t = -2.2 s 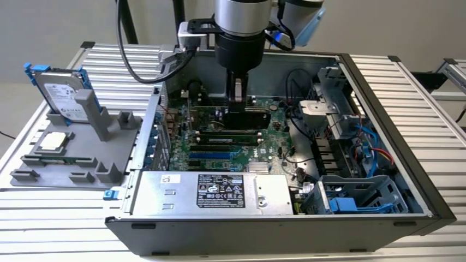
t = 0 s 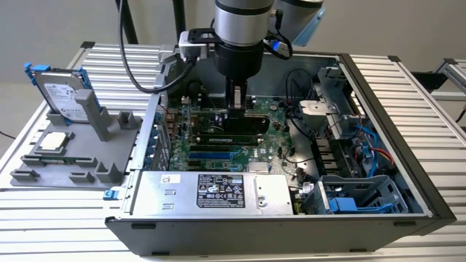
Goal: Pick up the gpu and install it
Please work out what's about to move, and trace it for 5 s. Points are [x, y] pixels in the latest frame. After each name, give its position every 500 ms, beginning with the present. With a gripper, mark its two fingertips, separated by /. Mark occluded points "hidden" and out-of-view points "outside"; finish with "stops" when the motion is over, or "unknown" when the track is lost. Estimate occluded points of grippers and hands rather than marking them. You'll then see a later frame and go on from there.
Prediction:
graphics card with black heatsink: [229, 124] [229, 125] [229, 127] [229, 128] [228, 129] [228, 131] [228, 132] [227, 134] [225, 135] [222, 136] [219, 136]
gripper: [232, 120]/[232, 120] [232, 122]/[232, 122] [232, 124]/[232, 124] [231, 125]/[231, 125] [230, 127]/[230, 127] [230, 128]/[230, 128] [230, 129]/[230, 129] [230, 132]/[230, 132] [228, 133]/[228, 133] [224, 134]/[224, 134] [221, 134]/[221, 134]

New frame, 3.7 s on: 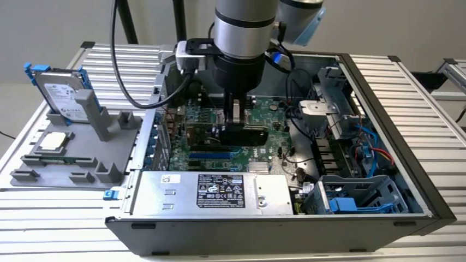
graphics card with black heatsink: [227, 135] [224, 135] [221, 136] [218, 137] [217, 137] [216, 137] [214, 137] [211, 138] [209, 138] stops
gripper: [230, 132]/[230, 132] [227, 133]/[227, 133] [223, 134]/[223, 134] [220, 134]/[220, 134] [220, 134]/[220, 134] [219, 134]/[219, 134] [217, 135]/[217, 135] [215, 136]/[215, 136] [213, 136]/[213, 136] stops

